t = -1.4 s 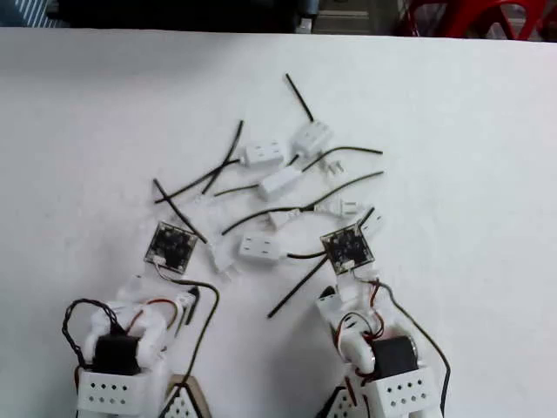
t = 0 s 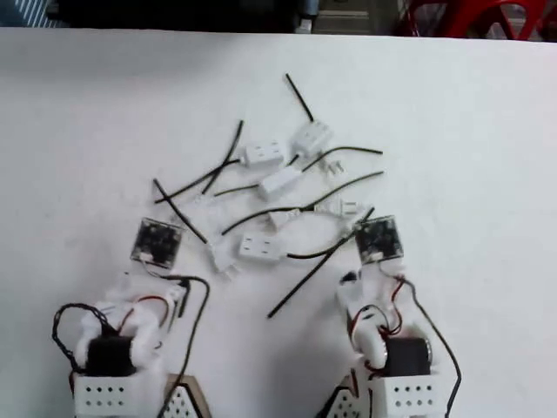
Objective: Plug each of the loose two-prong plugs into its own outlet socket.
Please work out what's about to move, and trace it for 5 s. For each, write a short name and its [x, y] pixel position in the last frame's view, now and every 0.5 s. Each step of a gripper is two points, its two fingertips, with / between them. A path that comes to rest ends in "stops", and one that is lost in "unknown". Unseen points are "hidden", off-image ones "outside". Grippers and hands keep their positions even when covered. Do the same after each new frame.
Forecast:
white outlet socket with black cord: [268, 249] [268, 249] [268, 249] [268, 249] [268, 249] [268, 249] [269, 250] [276, 251] [299, 235] [300, 213] [301, 196]
left gripper: [177, 280]/[184, 282] [172, 278]/[180, 280] [168, 276]/[176, 278] stops
right gripper: [346, 275]/[354, 273] [334, 264]/[345, 262] [322, 253]/[336, 250] [319, 247]/[339, 244] [321, 244]/[350, 242] [328, 242]/[357, 242] [332, 241]/[352, 242] [338, 235]/[346, 235] [344, 207]/[352, 207] [326, 211]/[333, 210] [312, 216]/[319, 213]

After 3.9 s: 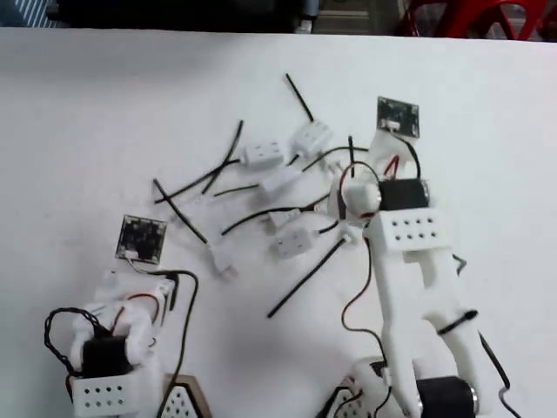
white outlet socket with black cord: [298, 239] [300, 218] [301, 196] [299, 196] [298, 195] [295, 196] [294, 197] [294, 198] [289, 194] [290, 196] [286, 211]
white two-prong plug with black cord: [327, 209] [327, 209] [327, 209] [327, 209] [326, 212] [319, 216] [318, 217] [318, 217] [314, 219] [312, 221] [313, 227]
white two-prong plug with thin dark cord: [291, 214] [291, 214] [291, 214] [291, 214] [288, 216] [278, 219] [276, 219] [276, 219] [272, 219] [274, 219] [273, 223]
right gripper: [348, 206]/[356, 206] [329, 210]/[337, 209] [311, 214]/[318, 212] [318, 222]/[325, 221] [324, 222]/[333, 224] [328, 215]/[346, 222] [324, 214]/[347, 225] [319, 225]/[343, 235] [315, 226]/[340, 237] [317, 228]/[343, 240] [317, 236]/[344, 245]

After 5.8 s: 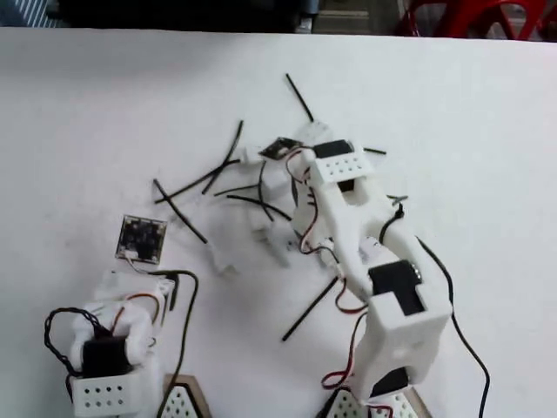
right gripper: [319, 248]/[346, 253] [321, 254]/[348, 255] [323, 259]/[350, 258] [325, 264]/[352, 261] [329, 265]/[355, 263] [324, 267]/[351, 263] [321, 266]/[349, 261] [319, 263]/[348, 259] [322, 260]/[350, 257] [323, 263]/[350, 260] [317, 271]/[345, 265]

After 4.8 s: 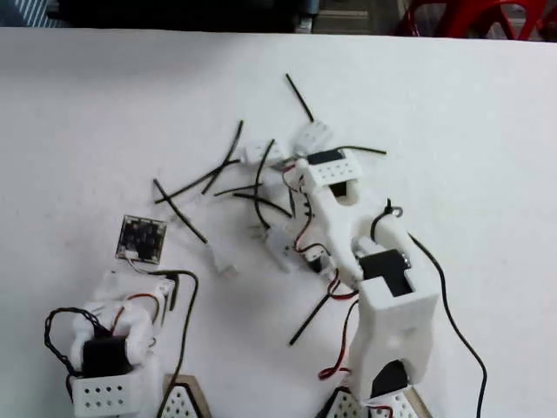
white two-prong plug with black cord: [319, 239] [319, 239] [319, 241] [319, 241] [321, 243] [322, 245] [324, 246] [324, 246] [328, 239] [337, 222] [323, 217]
left gripper: [166, 275]/[174, 277] [166, 275]/[174, 277] [166, 275]/[174, 277] [166, 275]/[174, 277] [166, 275]/[174, 277] [166, 275]/[174, 277] [166, 275]/[174, 277] [166, 275]/[174, 277] [166, 275]/[174, 277] [166, 275]/[174, 277] [161, 239]/[178, 241]
right gripper: [318, 269]/[346, 264] [317, 273]/[345, 266] [319, 279]/[344, 269] [319, 280]/[342, 270] [321, 279]/[340, 272] [322, 283]/[337, 276] [324, 285]/[336, 279] [324, 284]/[335, 278] [329, 274]/[340, 269] [342, 249]/[354, 246] [328, 237]/[341, 233]

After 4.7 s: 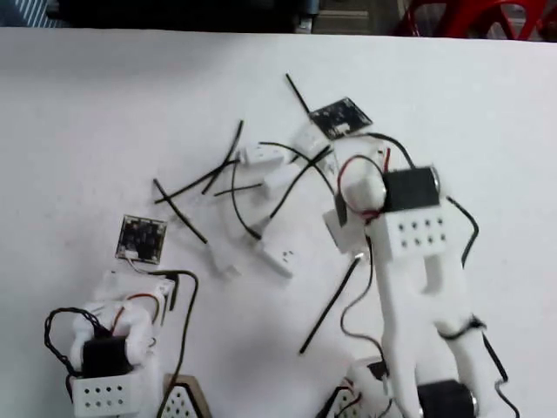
white two-prong plug with black cord: [341, 215] [312, 218] [281, 224] [255, 244] [262, 243] [269, 242] [340, 214] [411, 185] [431, 179] stops
left gripper: [166, 275]/[174, 277] [157, 216]/[181, 216] [158, 168]/[196, 170] [197, 172]/[237, 184] [216, 190]/[252, 208] [235, 207]/[267, 233] [232, 217]/[271, 244] [229, 226]/[275, 255] [274, 258]/[318, 285] [297, 289]/[331, 318] [304, 309]/[327, 336]
right gripper: [347, 239]/[359, 237] [314, 235]/[329, 230] [281, 236]/[297, 230] [252, 257]/[266, 249] [256, 256]/[270, 248] [260, 256]/[274, 246] [329, 218]/[342, 215] [397, 180]/[410, 184] [417, 171]/[430, 177] stops

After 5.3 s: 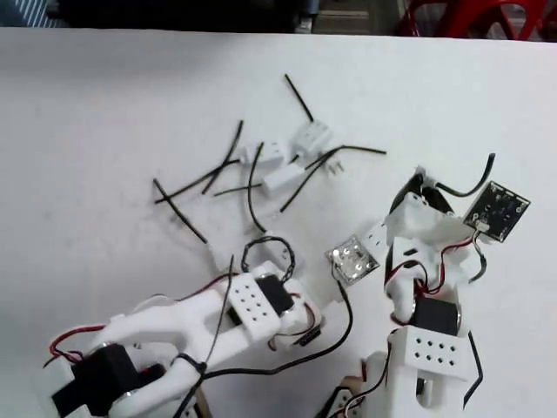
white outlet socket with black cord: [278, 246] [278, 246] [278, 246] [269, 240] stops
white two-prong plug with black cord: [431, 180] [431, 180] [430, 180] [428, 180] [388, 186] [356, 214] [352, 225] [346, 228] [345, 230] [340, 233] [335, 237]
white outlet socket with black cord: [368, 246] [368, 246] [365, 248] [338, 254] [332, 254] [324, 246] [315, 251] [311, 254] [310, 256] [307, 259] [304, 263]
left gripper: [303, 312]/[319, 333] [301, 321]/[312, 342] [295, 313]/[302, 322] [233, 282]/[238, 289] [225, 286]/[231, 293] [231, 259]/[238, 266] [226, 268]/[233, 274] [224, 269]/[235, 279] [223, 268]/[241, 282] [217, 267]/[239, 280] [210, 265]/[236, 277]
right gripper: [417, 173]/[430, 179] [417, 173]/[430, 179] [417, 173]/[430, 179] [416, 173]/[429, 179] [377, 185]/[392, 192] [346, 219]/[361, 218] [341, 235]/[355, 233] [336, 239]/[350, 236] [335, 240]/[349, 237] [331, 246]/[345, 242] [326, 253]/[340, 248]

